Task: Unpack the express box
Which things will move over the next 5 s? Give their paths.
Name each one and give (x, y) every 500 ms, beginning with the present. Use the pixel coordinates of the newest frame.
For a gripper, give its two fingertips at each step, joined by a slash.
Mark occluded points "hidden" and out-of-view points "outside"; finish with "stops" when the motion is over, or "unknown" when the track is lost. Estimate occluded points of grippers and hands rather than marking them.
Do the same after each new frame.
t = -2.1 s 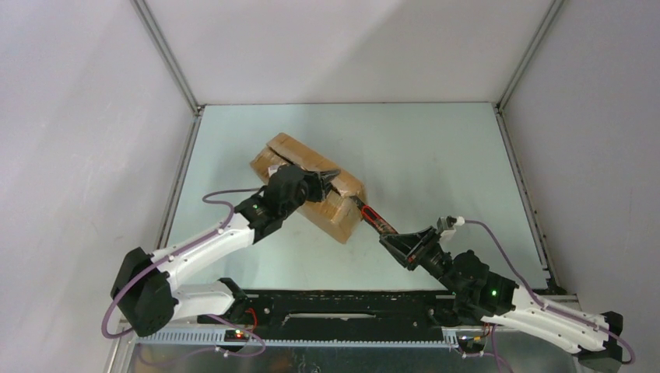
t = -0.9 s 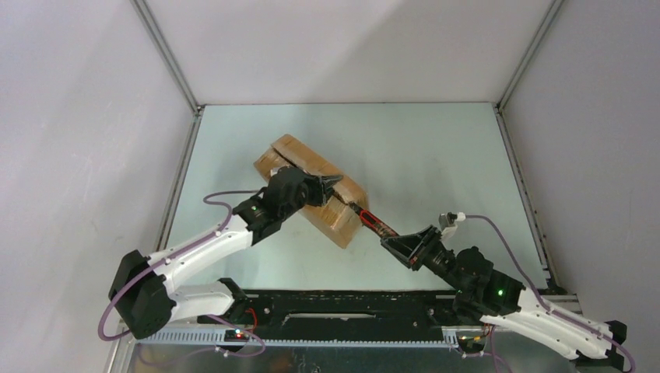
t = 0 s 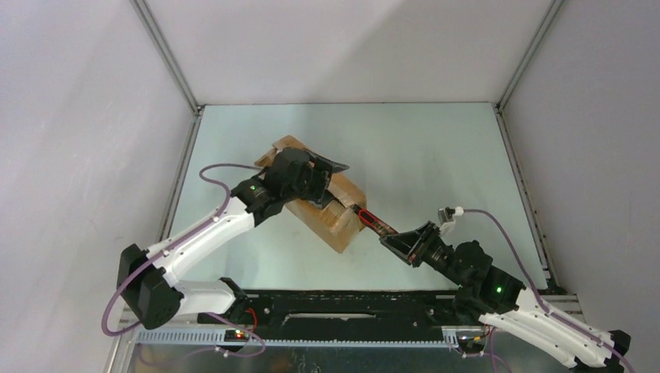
brown cardboard box: (311, 193) (310, 193) (309, 193) (310, 194) (315, 195) (329, 196) (325, 198) (323, 198) (321, 197) (319, 193) (319, 189)
red and black utility knife: (378, 226) (375, 225) (373, 225) (372, 228) (373, 230) (367, 236) (366, 238) (366, 241) (363, 245) stops
robot's left gripper: (338, 191)/(346, 168) (320, 184)/(349, 181) (292, 207)/(323, 209) (291, 207)/(314, 190) (294, 201)/(314, 183) (304, 207)/(328, 188) (302, 212)/(316, 202) (302, 213)/(316, 202) (300, 214)/(314, 202) (301, 210)/(313, 196) (301, 209)/(312, 195)
robot's right gripper: (381, 237)/(381, 239) (377, 237)/(378, 238) (377, 237)/(378, 239) (375, 241)/(376, 243) (381, 243)/(382, 245) (375, 247)/(376, 248) (373, 249)/(374, 250) (375, 256)/(377, 257) (366, 262)/(367, 263) (362, 267)/(363, 268) (360, 267)/(361, 268)

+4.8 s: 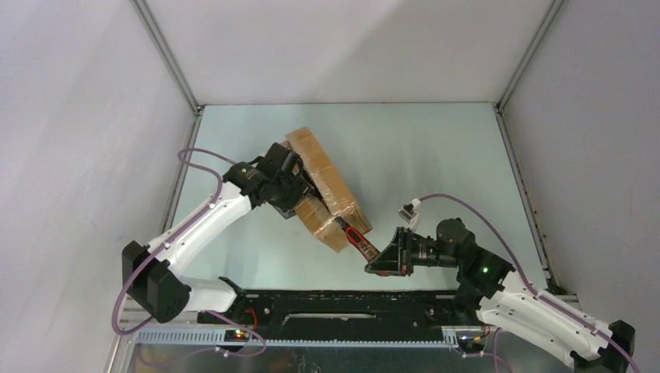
brown cardboard box: (319, 190) (319, 189) (323, 189) (319, 187) (325, 189) (334, 191) stops
red and black utility knife: (361, 244) (354, 247) (351, 252) (360, 256) (370, 253) (381, 255) (384, 254) (374, 244) (365, 221) (361, 190) (361, 187)
robot's left gripper: (300, 209)/(312, 194) (302, 208)/(314, 194) (307, 207)/(319, 194) (302, 208)/(313, 194) (300, 203)/(321, 185) (294, 192)/(321, 176) (319, 193)/(344, 189) (353, 213)/(364, 216) (367, 207)/(367, 207) (349, 181)/(349, 181) (349, 178)/(349, 178)
robot's right gripper: (365, 268)/(366, 269) (352, 270)/(353, 271) (346, 276)/(347, 277) (353, 282)/(354, 282) (362, 280)/(363, 281) (374, 280)/(375, 280) (386, 290)/(387, 290) (363, 274)/(364, 273) (356, 252)/(363, 250) (364, 211)/(371, 215) (370, 195)/(373, 197)

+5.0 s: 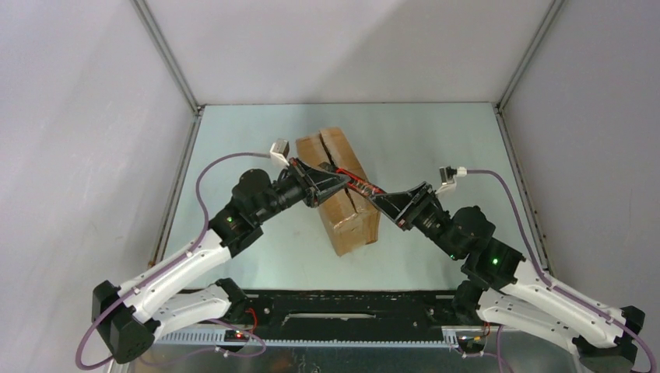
red and black utility knife: (361, 186) (387, 199) (397, 221) (390, 249) (380, 257) (373, 256) (379, 242) (385, 230) (390, 228) stops
robot's left gripper: (349, 178)/(349, 178) (338, 195)/(349, 183) (298, 174)/(327, 185) (335, 172)/(343, 205) (349, 181)/(347, 213) (348, 188)/(345, 220) (342, 197)/(344, 227) (343, 207)/(349, 232) (307, 152)/(334, 162) (265, 145)/(294, 143) (284, 141)/(307, 142)
robot's right gripper: (371, 194)/(373, 196) (385, 201)/(387, 202) (403, 228)/(405, 229) (399, 253)/(402, 254) (395, 259)/(398, 259) (378, 262)/(381, 262) (391, 241)/(393, 242) (394, 229)/(397, 230) (402, 231)/(404, 232) stops

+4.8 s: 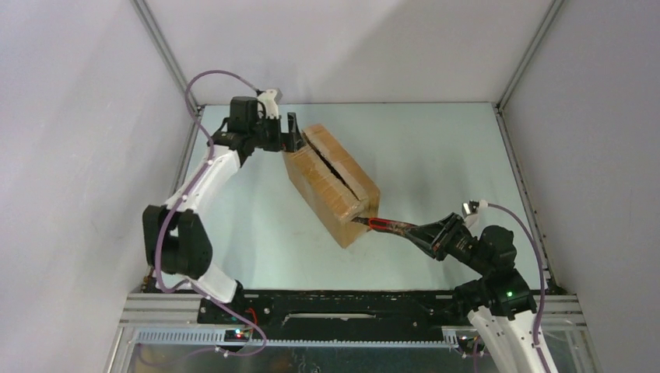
brown cardboard box: (331, 185) (328, 188) (326, 184) (325, 181) (324, 181) (324, 181) (323, 181) (322, 180) (321, 178) (318, 175) (313, 173)
red and black utility knife: (390, 227) (391, 222) (390, 215) (389, 218) (386, 219) (383, 220) (380, 221) (378, 220) (376, 216) (373, 213) (366, 213)
robot's left gripper: (280, 141)/(304, 143) (272, 157)/(295, 153) (279, 171)/(305, 164) (278, 169)/(305, 156) (292, 180)/(318, 161) (293, 187)/(318, 167) (296, 187)/(320, 167) (298, 188)/(322, 168) (307, 186)/(314, 180) (302, 182)/(302, 182) (299, 179)/(300, 179)
robot's right gripper: (405, 229)/(405, 231) (406, 223)/(406, 226) (403, 211)/(404, 215) (404, 221)/(404, 224) (396, 229)/(395, 232) (397, 225)/(397, 228) (394, 227)/(393, 230) (391, 225)/(390, 228) (389, 225)/(388, 227) (381, 218)/(381, 220) (369, 223)/(369, 226)

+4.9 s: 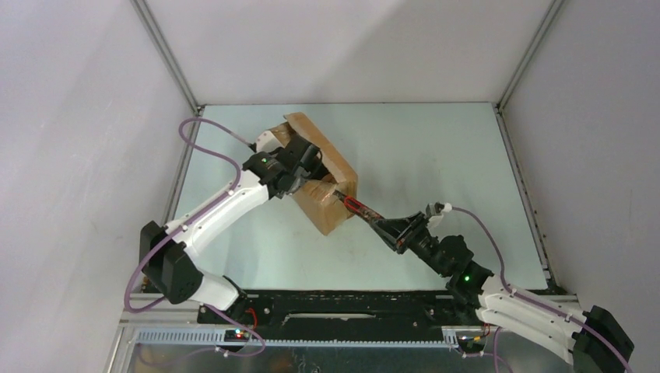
brown cardboard box: (312, 173) (316, 172) (320, 172) (322, 172) (321, 181) (327, 198) (328, 202) stops
red and black utility knife: (366, 213) (366, 214) (365, 215) (367, 214) (374, 210) (374, 219) (381, 230) (381, 235) (374, 228) (368, 218) (363, 212)
robot's left gripper: (298, 180)/(298, 180) (314, 180)/(314, 180) (313, 184)/(313, 184) (307, 186)/(308, 185) (303, 193)/(303, 193) (304, 207)/(304, 207) (302, 209)/(314, 203) (307, 194)/(331, 200) (353, 222)/(347, 247) (360, 238)/(360, 239) (347, 197)/(349, 200)
robot's right gripper: (371, 221)/(371, 223) (360, 231)/(360, 234) (373, 227)/(373, 229) (365, 227)/(365, 229) (386, 208)/(386, 210) (379, 219)/(379, 221) (389, 231)/(390, 233) (394, 235)/(394, 233) (377, 226)/(377, 222) (368, 215)/(368, 211) (376, 202)/(386, 205)

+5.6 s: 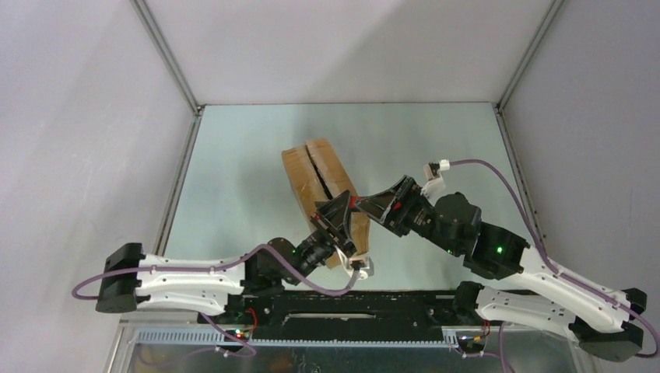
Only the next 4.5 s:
red and black utility knife: (357, 205) (360, 211) (360, 216) (360, 221) (362, 227) (380, 228) (391, 236) (386, 252) (378, 255) (376, 253)
robot's left gripper: (351, 193)/(352, 195) (354, 199)/(355, 200) (351, 203)/(352, 205) (350, 207)/(351, 209) (353, 212)/(354, 214) (338, 195)/(350, 219) (294, 171)/(327, 194) (302, 204)/(327, 191) (284, 206)/(312, 187) (251, 196)/(277, 175)
robot's right gripper: (357, 201)/(369, 211) (364, 199)/(370, 204) (371, 207)/(374, 209) (359, 226)/(362, 227) (367, 228)/(369, 229) (385, 229)/(387, 230) (401, 237)/(402, 238) (395, 252)/(396, 254) (383, 256)/(384, 257) (383, 254)/(385, 256)

